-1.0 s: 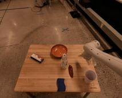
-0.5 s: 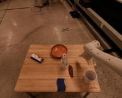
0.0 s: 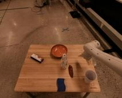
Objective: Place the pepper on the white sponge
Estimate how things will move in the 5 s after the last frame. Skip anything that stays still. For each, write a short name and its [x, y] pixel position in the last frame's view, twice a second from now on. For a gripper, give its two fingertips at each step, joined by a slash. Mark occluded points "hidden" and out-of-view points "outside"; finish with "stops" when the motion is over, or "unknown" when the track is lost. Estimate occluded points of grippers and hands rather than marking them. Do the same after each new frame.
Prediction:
dark red pepper: [71, 71] [71, 71] [71, 71] [71, 71] [71, 71] [71, 71] [71, 71] [71, 71] [71, 72] [71, 75] [68, 79]
robot's right gripper: [87, 64]/[77, 56] [87, 64]/[77, 56] [87, 64]/[77, 56] [84, 65]/[73, 58] [80, 67]/[69, 62] [79, 70]/[67, 66] [77, 71]/[65, 68] [72, 70]/[66, 69] [70, 70]/[69, 69] [69, 73]/[68, 73] [66, 78]/[65, 78]

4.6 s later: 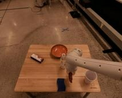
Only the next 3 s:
dark red pepper: [71, 76] [67, 79] [64, 83] [61, 86] [61, 85] stops
robot's right gripper: [69, 74]/[68, 74] [65, 80]/[65, 80] [62, 84]/[61, 83] [59, 83]/[58, 83] [61, 82]/[57, 82] [65, 82]/[54, 81] [67, 81]/[53, 80]

